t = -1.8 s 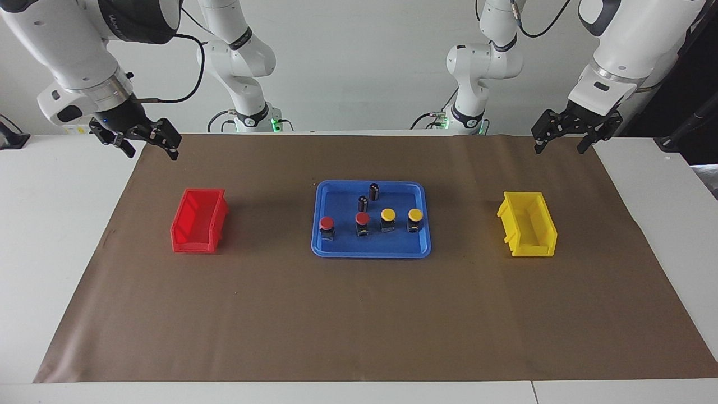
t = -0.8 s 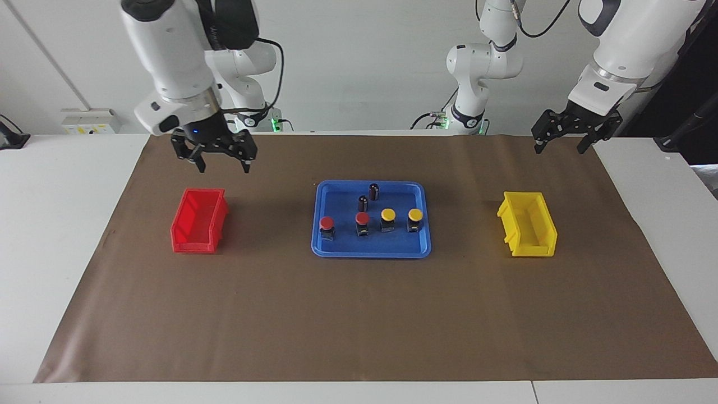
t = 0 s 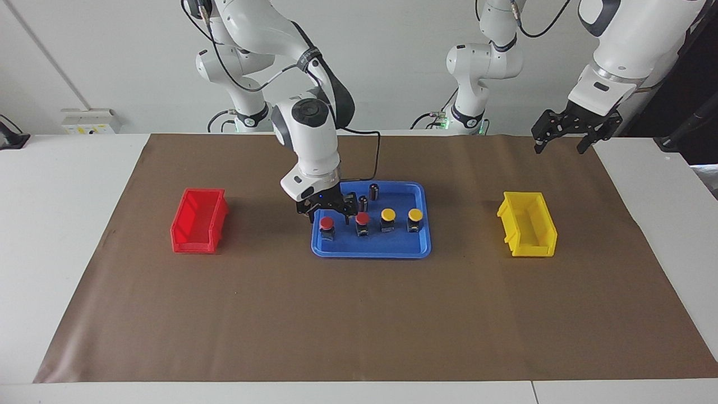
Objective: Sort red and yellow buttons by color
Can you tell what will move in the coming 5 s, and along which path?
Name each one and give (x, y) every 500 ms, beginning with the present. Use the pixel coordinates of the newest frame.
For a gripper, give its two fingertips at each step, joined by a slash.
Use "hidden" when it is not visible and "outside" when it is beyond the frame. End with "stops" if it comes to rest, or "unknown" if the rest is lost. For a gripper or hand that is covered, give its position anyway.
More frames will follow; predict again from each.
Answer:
red push button: (326, 228) (326, 228) (327, 228) (289, 211) (221, 196) (191, 196) (195, 202) (198, 206) stops
yellow push button: (414, 220) (414, 220) (414, 220) (414, 220) (414, 220) (414, 220) (414, 220) (414, 220) (415, 221) (416, 221) (432, 205)
robot's left gripper: (541, 150)/(580, 150) (541, 150)/(580, 150) (540, 150)/(580, 150) (540, 150)/(580, 150) (528, 157)/(567, 156) (433, 192)/(465, 190) (409, 212)/(433, 210) (407, 215)/(431, 213) (408, 217)/(427, 216) (410, 219)/(424, 218) (423, 203)/(438, 202)
robot's right gripper: (314, 222)/(346, 223) (311, 224)/(339, 225) (318, 232)/(338, 232) (306, 218)/(319, 218) (189, 193)/(203, 192) (185, 199)/(197, 198) (190, 207)/(202, 206) (193, 210)/(205, 209) (193, 210)/(208, 208) (186, 208)/(206, 206) (200, 195)/(223, 194)

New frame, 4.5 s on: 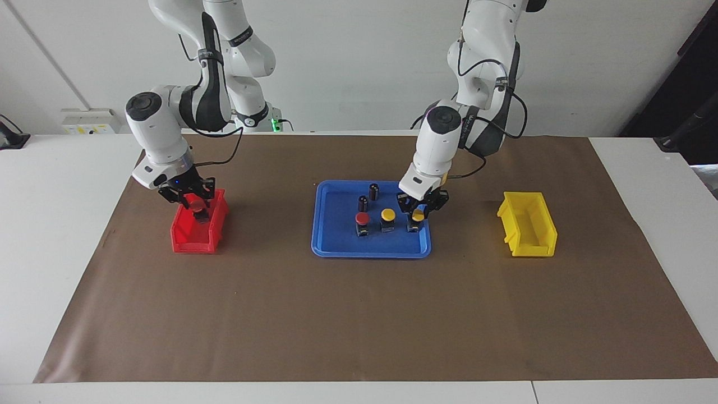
red push button: (362, 224) (362, 224) (362, 224) (362, 224) (362, 224) (362, 224) (362, 224) (341, 221) (227, 220) (188, 224) (191, 225)
yellow push button: (416, 221) (432, 205) (511, 197) (533, 206) (525, 210) stops
robot's left gripper: (410, 219)/(424, 218) (423, 203)/(438, 202) (509, 190)/(524, 189) (534, 201)/(548, 200) (522, 208)/(536, 207) (520, 208)/(541, 207) (531, 193)/(563, 192) (500, 192)/(537, 193) (395, 218)/(427, 217) (374, 215)/(405, 214) (374, 221)/(404, 219)
robot's right gripper: (186, 208)/(206, 206) (200, 195)/(222, 194) (326, 201)/(347, 201) (354, 217)/(374, 217) (351, 220)/(374, 220) (354, 219)/(376, 219) (355, 222)/(374, 221) (339, 218)/(354, 218) (215, 215)/(232, 214) (177, 223)/(193, 219) (182, 222)/(197, 219)

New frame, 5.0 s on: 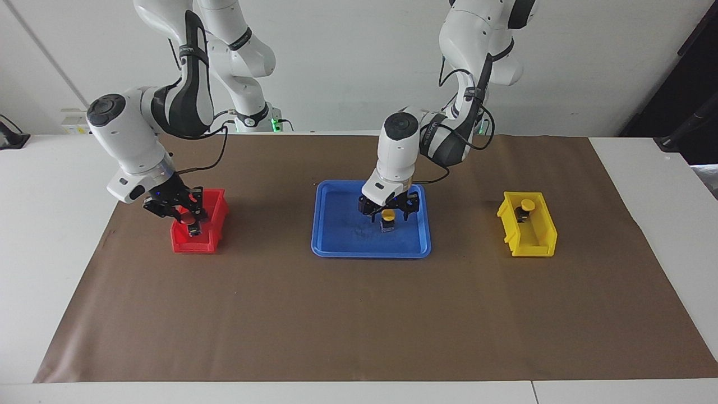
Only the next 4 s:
yellow push button: (387, 220) (388, 220) (419, 221) (502, 218) (543, 221) (536, 229) (531, 233) stops
robot's left gripper: (374, 221)/(404, 219) (381, 221)/(395, 219) (404, 220)/(418, 218) (518, 212)/(533, 212) (545, 218)/(561, 219) (530, 228)/(544, 229) (525, 233)/(541, 235) (530, 229)/(552, 231) (555, 191)/(594, 193)
robot's right gripper: (182, 222)/(197, 219) (190, 222)/(204, 220) (191, 224)/(205, 221) (177, 223)/(205, 218) (148, 196)/(185, 189) (121, 158)/(163, 155) stops

